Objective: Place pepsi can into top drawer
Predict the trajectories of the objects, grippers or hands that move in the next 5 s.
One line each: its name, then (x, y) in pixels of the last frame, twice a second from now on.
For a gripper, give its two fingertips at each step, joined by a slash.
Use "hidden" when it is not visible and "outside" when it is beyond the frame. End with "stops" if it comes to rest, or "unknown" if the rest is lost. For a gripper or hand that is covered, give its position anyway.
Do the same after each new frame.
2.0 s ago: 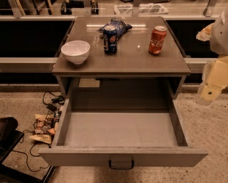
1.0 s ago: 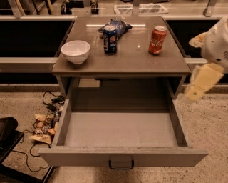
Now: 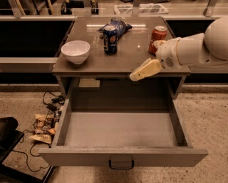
blue pepsi can: (110, 40) (110, 40) (110, 40) (110, 40) (110, 40) (110, 40) (110, 40) (110, 40) (109, 40) (107, 40) (106, 37)
robot gripper: (131, 77)/(154, 44) (126, 74)/(149, 41) (120, 70)/(143, 39) (113, 67)/(136, 37) (104, 63)/(127, 34) (96, 57)/(121, 31) (93, 50)/(119, 26) (94, 44)/(114, 26) (98, 38)/(106, 29) (97, 37)/(104, 29) (96, 35)/(104, 25)

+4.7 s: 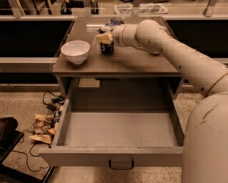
blue pepsi can: (107, 40) (105, 36) (111, 43) (121, 56) (128, 73) (128, 88) (119, 99) (112, 110) (110, 112) (110, 113) (112, 117)
robot gripper: (97, 37)/(103, 29) (96, 33)/(104, 23) (101, 40)/(110, 28) (111, 54)/(121, 41) (119, 72)/(128, 58) (120, 87)/(128, 74) (112, 99)/(120, 86) (105, 111)/(112, 97) (103, 114)/(110, 100) (103, 115)/(111, 98) (104, 121)/(114, 94)

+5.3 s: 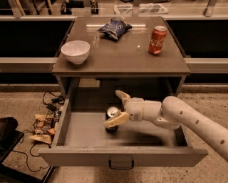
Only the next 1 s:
robot gripper: (105, 125)/(116, 92) (107, 116)/(117, 84) (117, 95)/(124, 65)

